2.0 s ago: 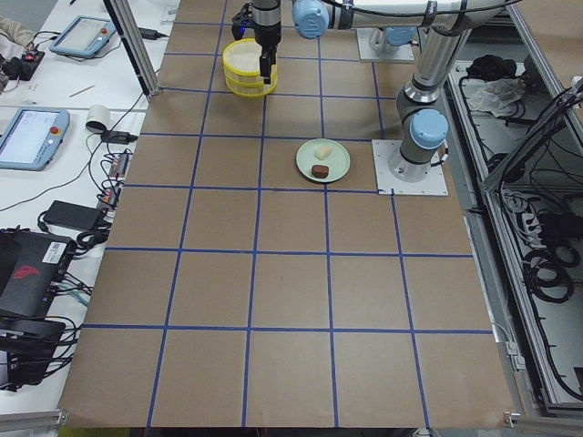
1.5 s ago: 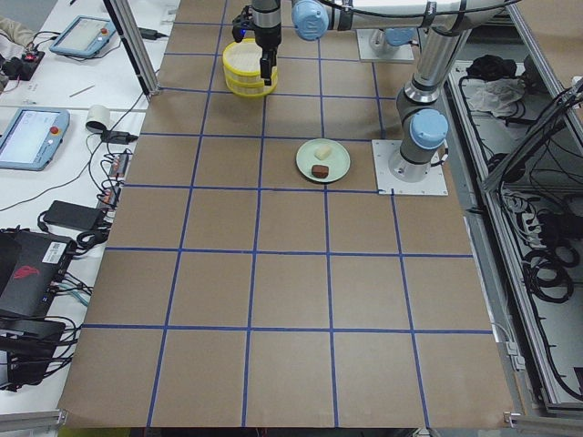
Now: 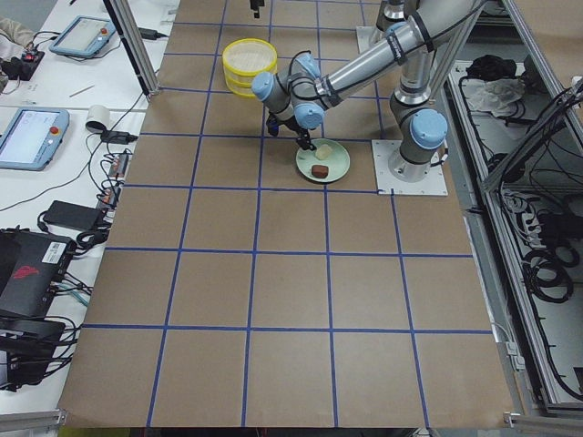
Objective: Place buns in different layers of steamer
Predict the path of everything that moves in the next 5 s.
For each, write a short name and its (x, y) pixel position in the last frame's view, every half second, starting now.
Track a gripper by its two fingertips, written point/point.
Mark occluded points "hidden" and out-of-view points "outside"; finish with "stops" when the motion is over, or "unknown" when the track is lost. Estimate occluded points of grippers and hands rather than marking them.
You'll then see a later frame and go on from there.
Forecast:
white bun: (322, 152) (322, 152) (322, 152) (319, 148) (314, 142) (309, 137) (285, 113) hidden hidden hidden hidden
yellow steamer layer: (250, 62) (250, 62) (250, 62) (250, 55) (251, 47) (251, 38) (256, 23) (259, 18) stops
robot's left gripper: (315, 149)/(315, 131) (320, 157)/(318, 139) (324, 157)/(321, 138) (325, 156)/(322, 140) (324, 152)/(323, 147) (312, 141)/(312, 139) (285, 116)/(285, 114) (264, 83)/(264, 81) (258, 61)/(258, 60) (249, 67)/(249, 66) (247, 76)/(247, 69)
robot's right gripper: (257, 19)/(262, 8) (254, 39)/(258, 28) (254, 48)/(258, 39) (256, 45)/(256, 42) (256, 38)/(256, 37) (256, 23)/(256, 22) (257, 6)/(257, 5) (259, 1)/(259, 0) stops

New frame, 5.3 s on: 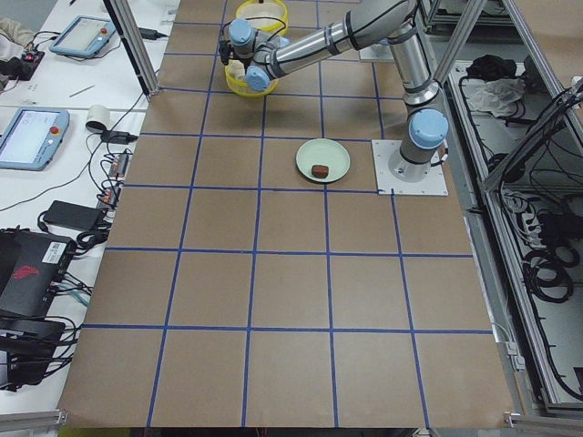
brown bun: (320, 171) (320, 171) (320, 171) (320, 171) (320, 171) (320, 171) (320, 171) (320, 171) (321, 170) (318, 163) (312, 150)
yellow steamer layer: (261, 17) (257, 21) (252, 31) (246, 47) (243, 59) (247, 60) stops
robot's left gripper: (251, 75)/(249, 58) (251, 70)/(250, 49) (258, 89)/(261, 70) (275, 106)/(280, 88) (304, 139)/(307, 118) (318, 163)/(318, 142) (318, 171)/(318, 152) (317, 175)/(317, 157) (318, 174)/(318, 161) (319, 169)/(319, 165) (314, 154)/(314, 151)
robot's right gripper: (262, 3)/(262, 2) (261, 4)/(261, 3) (255, 17)/(256, 16) (250, 36)/(250, 35) (251, 41)/(252, 40) stops

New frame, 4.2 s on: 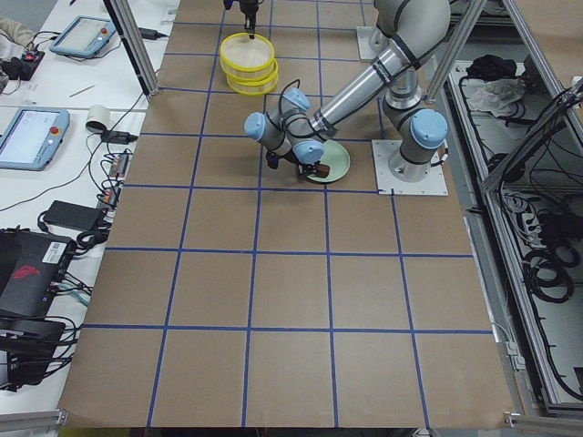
brown bun: (322, 170) (315, 157) (309, 145) (304, 134) (301, 124) (300, 121) (300, 119) (290, 97) (277, 77) (263, 58) (253, 48)
robot's left gripper: (319, 173)/(319, 162) (318, 162)/(318, 159) (310, 146)/(310, 143) (302, 128)/(302, 127) (299, 120)/(300, 119) (299, 119)/(299, 117) (298, 117)/(299, 116) (290, 97)/(290, 96) (276, 62)/(275, 61) (263, 39)/(262, 38) (252, 47)/(252, 46)
robot's right gripper: (252, 39)/(253, 38) (253, 41)/(254, 40) (254, 42)/(255, 41) (254, 41)/(255, 40) (255, 43)/(255, 42) (256, 44)/(256, 42) (252, 32)/(255, 20) outside outside stops

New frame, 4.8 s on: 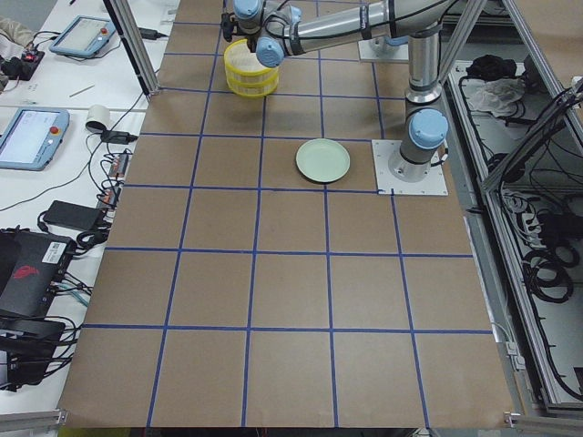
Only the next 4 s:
brown bun: (254, 46) (250, 54) (245, 62) (242, 67) stops
robot's left gripper: (255, 44)/(254, 42) (248, 55)/(248, 53) (250, 59)/(246, 42) (252, 58)/(247, 36) (262, 75)/(263, 56) (275, 79)/(278, 62) (289, 83)/(290, 65) (295, 90)/(296, 72) (295, 91)/(296, 73)

